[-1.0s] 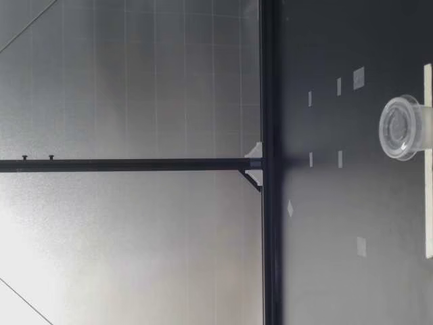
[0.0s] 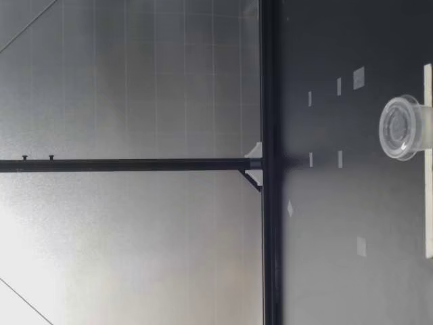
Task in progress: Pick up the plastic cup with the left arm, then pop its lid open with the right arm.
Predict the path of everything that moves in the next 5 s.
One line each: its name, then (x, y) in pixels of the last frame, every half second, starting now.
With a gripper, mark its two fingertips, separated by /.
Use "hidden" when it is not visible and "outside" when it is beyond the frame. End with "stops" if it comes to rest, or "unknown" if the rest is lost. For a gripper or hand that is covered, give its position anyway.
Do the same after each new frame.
clear plastic cup: (410, 128) (410, 128) (410, 128) (410, 128) (410, 128) (409, 128) (408, 129) (408, 124) (412, 125) (396, 129) (330, 146)
clear plastic lid: (398, 127) (398, 127) (398, 127) (398, 127) (398, 127) (398, 127) (397, 126) (399, 116) (408, 112) (393, 113) (324, 130)
left gripper: outside (174, 286)/(183, 304) (281, 236)/(297, 244) (341, 198)/(366, 200) (385, 182)/(414, 181) (406, 170)/(432, 165) (413, 158)/(432, 151) (409, 145)/(432, 139) (410, 137)/(432, 133) (393, 140)/(421, 136) (332, 154)/(359, 150)
right gripper: outside (222, 43)/(219, 45) (308, 83)/(303, 85) (357, 102)/(350, 104) (380, 110)/(373, 111) (390, 106)/(383, 108) (402, 96)/(395, 99) (417, 93)/(410, 97) (428, 98)/(420, 102) (399, 91)/(392, 93) (328, 82)/(332, 85)

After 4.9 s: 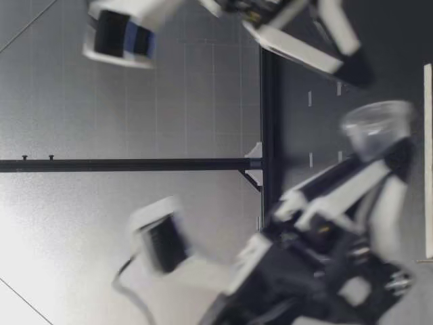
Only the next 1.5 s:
clear plastic cup: (379, 133) (135, 200) (160, 183) (160, 181)
clear plastic lid: (376, 114) (118, 194) (114, 186) hidden
left gripper: (376, 144)/(409, 139) (156, 195)/(162, 194) (181, 177)/(189, 175) (183, 176)/(189, 173)
right gripper: (369, 82)/(362, 83) (164, 82)/(214, 93) (57, 123)/(127, 145) (18, 42)/(24, 41)

